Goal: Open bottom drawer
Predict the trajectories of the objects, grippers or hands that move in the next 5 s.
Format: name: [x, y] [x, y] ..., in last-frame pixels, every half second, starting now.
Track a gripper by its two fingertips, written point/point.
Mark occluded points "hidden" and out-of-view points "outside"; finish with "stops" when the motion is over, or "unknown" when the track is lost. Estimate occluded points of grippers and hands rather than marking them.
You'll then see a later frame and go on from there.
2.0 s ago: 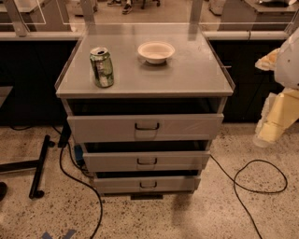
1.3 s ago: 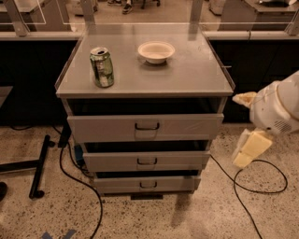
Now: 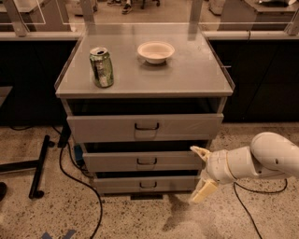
white gripper with yellow fingers: [191, 148]/[192, 202] [181, 148]/[183, 199] [171, 149]/[173, 196] [164, 151]/[166, 194] [164, 156]/[165, 196] [164, 160]/[164, 197] [164, 163]/[165, 199] [167, 167]/[169, 203] [175, 173]/[177, 208] [176, 176]/[176, 207] [176, 176]/[174, 205]

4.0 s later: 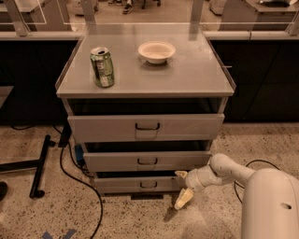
white gripper with yellow fingers: [175, 173]/[177, 208] [176, 176]/[176, 207] [176, 176]/[174, 205] [176, 174]/[173, 202] [177, 173]/[171, 201] [176, 173]/[169, 201] stops

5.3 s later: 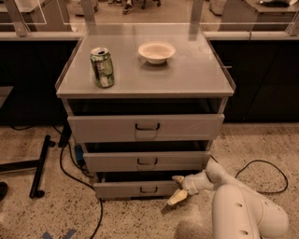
grey drawer with black handle: [147, 186] [147, 188] [148, 193] [148, 196] [148, 197] [149, 198] [149, 199] [149, 199] [149, 199] [149, 203] [149, 207]
white gripper with yellow fingers: [172, 178]/[169, 204] [170, 183]/[169, 197] [170, 192]/[171, 198] [173, 198]/[174, 203] [176, 195]/[178, 210] [179, 193]/[181, 217] [184, 191]/[185, 222] [185, 197]/[188, 228] [188, 202]/[194, 234] [191, 211]/[195, 232] [193, 219]/[196, 229]

